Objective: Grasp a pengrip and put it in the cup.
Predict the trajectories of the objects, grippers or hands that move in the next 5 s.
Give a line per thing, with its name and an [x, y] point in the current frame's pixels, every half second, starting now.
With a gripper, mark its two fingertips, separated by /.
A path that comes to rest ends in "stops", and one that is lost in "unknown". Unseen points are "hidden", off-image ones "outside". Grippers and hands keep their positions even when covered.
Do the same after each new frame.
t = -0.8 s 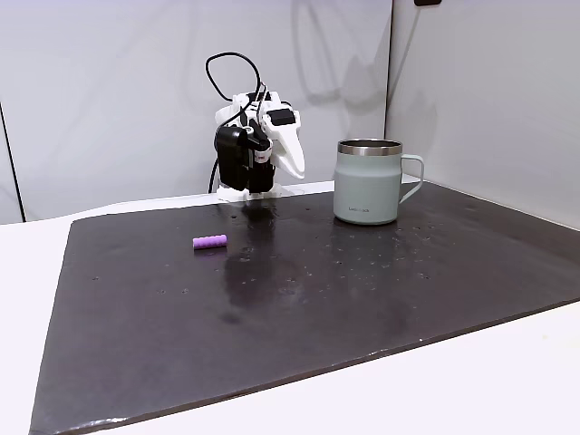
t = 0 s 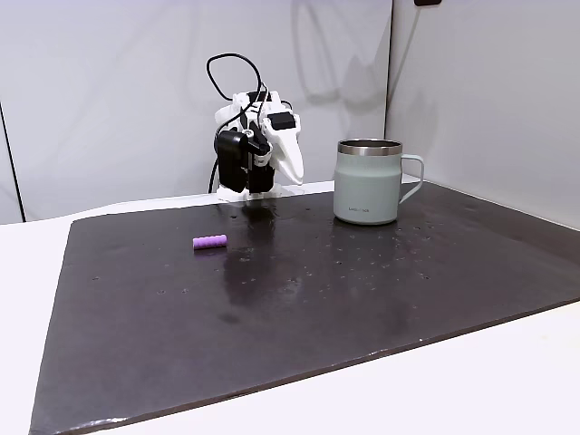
purple pen grip: [209, 242] [209, 242] [209, 242] [209, 242] [209, 242] [209, 242] [209, 241] [209, 239] [211, 210] [214, 138] [251, 84]
white robot gripper: [302, 181]/[298, 184] [275, 149]/[272, 151] [247, 117]/[247, 118] [222, 131]/[217, 136] [208, 186]/[204, 184] [209, 227]/[204, 217] [207, 237]/[203, 228] [205, 241]/[201, 234] [204, 213]/[201, 208] [207, 139]/[203, 136] [246, 84]/[242, 82]

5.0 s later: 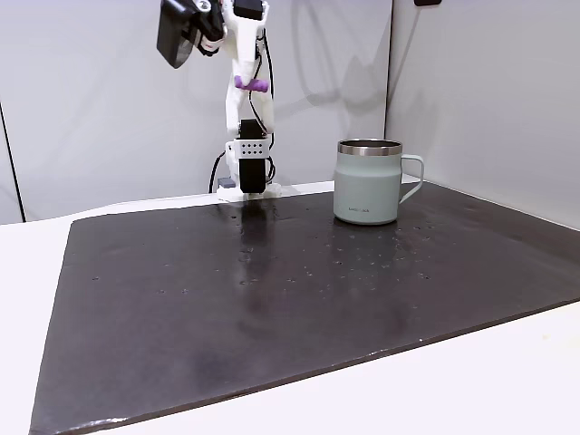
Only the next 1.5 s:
purple pen grip: [251, 84] [333, 97] [357, 112] hidden
white robot gripper: [246, 84]/[242, 82] [331, 98]/[322, 98] [359, 113]/[349, 115] [392, 110]/[353, 122]

